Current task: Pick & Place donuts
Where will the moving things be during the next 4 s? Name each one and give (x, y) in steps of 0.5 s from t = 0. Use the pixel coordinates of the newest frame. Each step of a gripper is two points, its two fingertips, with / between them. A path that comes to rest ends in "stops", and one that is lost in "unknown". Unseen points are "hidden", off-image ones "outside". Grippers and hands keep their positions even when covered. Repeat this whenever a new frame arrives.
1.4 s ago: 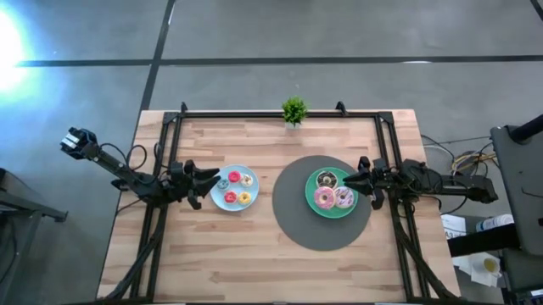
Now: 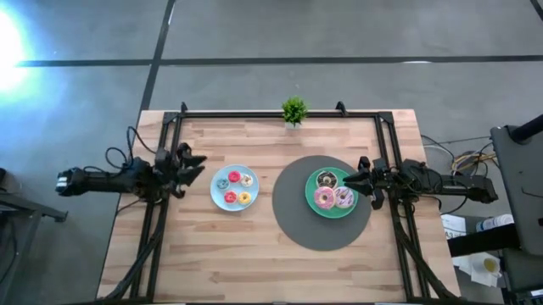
robot's left gripper: (210, 159)/(209, 165) (213, 164)/(213, 171) (214, 173)/(214, 181) stops

